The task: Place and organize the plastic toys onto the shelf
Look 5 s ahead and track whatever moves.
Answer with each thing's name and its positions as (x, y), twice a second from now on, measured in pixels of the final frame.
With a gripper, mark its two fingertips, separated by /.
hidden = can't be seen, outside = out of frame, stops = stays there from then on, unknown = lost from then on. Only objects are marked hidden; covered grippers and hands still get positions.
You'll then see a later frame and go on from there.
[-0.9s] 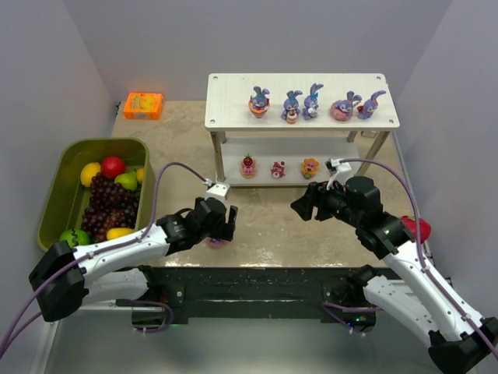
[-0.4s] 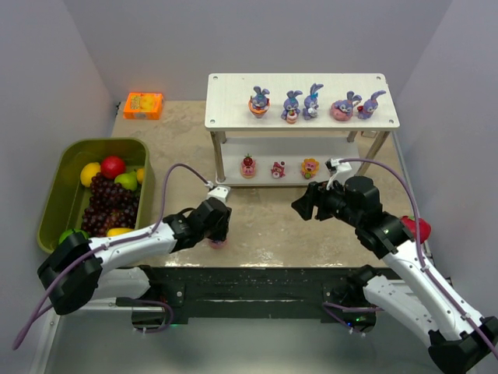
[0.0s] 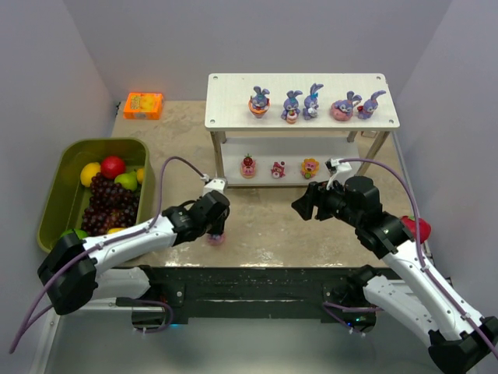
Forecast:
purple bunny toy on pink donut: (216, 231) (221, 163) (226, 119) (227, 105) (229, 101) stops
robot's left gripper: (213, 220)/(221, 222) (210, 153)/(221, 153) (219, 105)/(231, 105) (220, 91)/(231, 92) (225, 89)/(236, 90) (222, 91)/(239, 93) (216, 86)/(237, 89) (191, 95)/(215, 97) (167, 165)/(189, 167) (168, 182)/(189, 183) (170, 183)/(191, 185)
robot's right gripper: (293, 204)/(309, 200) (293, 204)/(309, 199) (292, 203)/(308, 199) (292, 203)/(309, 199) (292, 203)/(309, 199) (292, 203)/(309, 199) (292, 203)/(309, 199) (297, 168)/(317, 163) (298, 112)/(318, 108) (306, 107)/(325, 104) (308, 101)/(329, 96)

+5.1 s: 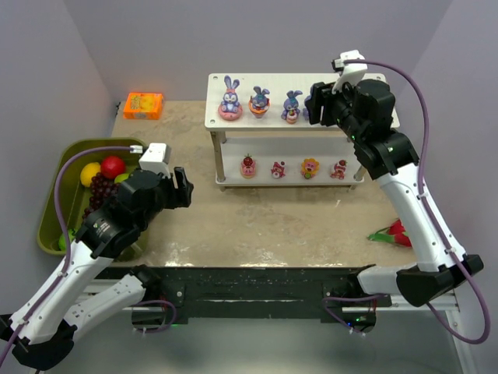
robot's right gripper: (308, 101)/(328, 96) (304, 100)/(324, 94) (304, 98)/(320, 93) (307, 99)/(320, 96) (311, 101)/(323, 98) (310, 102)/(324, 100) (310, 102)/(325, 100) (308, 101)/(325, 99) (308, 100)/(327, 99) (313, 100)/(333, 98) (342, 143)/(366, 146)

